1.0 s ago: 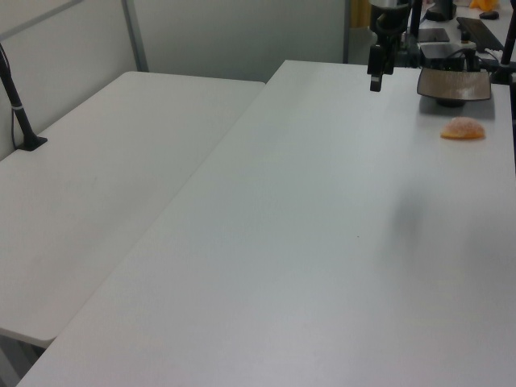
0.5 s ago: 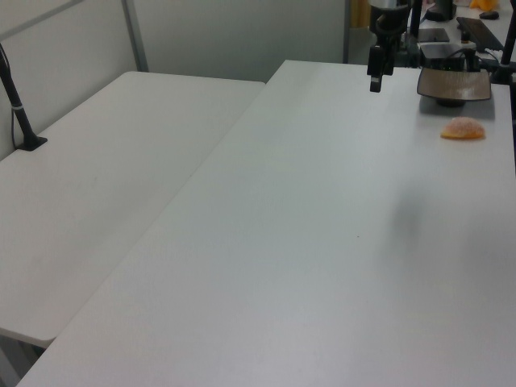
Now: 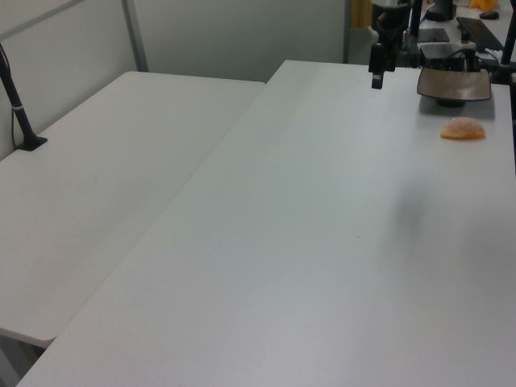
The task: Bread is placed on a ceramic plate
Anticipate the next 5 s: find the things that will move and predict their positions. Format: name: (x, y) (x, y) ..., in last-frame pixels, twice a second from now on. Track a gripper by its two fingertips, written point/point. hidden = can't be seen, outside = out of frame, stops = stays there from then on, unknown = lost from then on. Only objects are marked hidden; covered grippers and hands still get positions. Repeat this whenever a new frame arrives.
orange bread roll: (463, 129) (463, 129) (463, 129) (463, 129) (463, 129) (463, 129) (465, 130) (461, 123) (450, 102) (448, 83) (450, 89)
gripper: (390, 71)/(378, 87) (413, 59)/(402, 75) (435, 67)/(426, 83) (439, 82)/(431, 100) (451, 96)/(450, 114) (456, 113)/(460, 129) (460, 122)/(464, 133) (459, 121)/(461, 128) (444, 93)/(445, 100) (452, 73)/(450, 81) (457, 70)/(454, 87)

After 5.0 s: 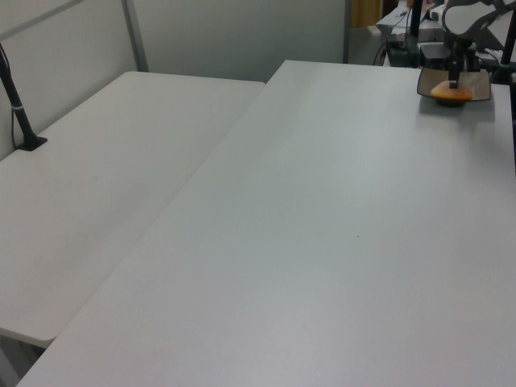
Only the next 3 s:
orange bread roll: (451, 91) (446, 79) (456, 87) stops
gripper: (457, 71)/(454, 87) (457, 69)/(453, 87) (448, 66)/(440, 79) (425, 49)/(412, 57) (410, 50)/(396, 61) (407, 39)/(393, 52) (398, 52)/(387, 66)

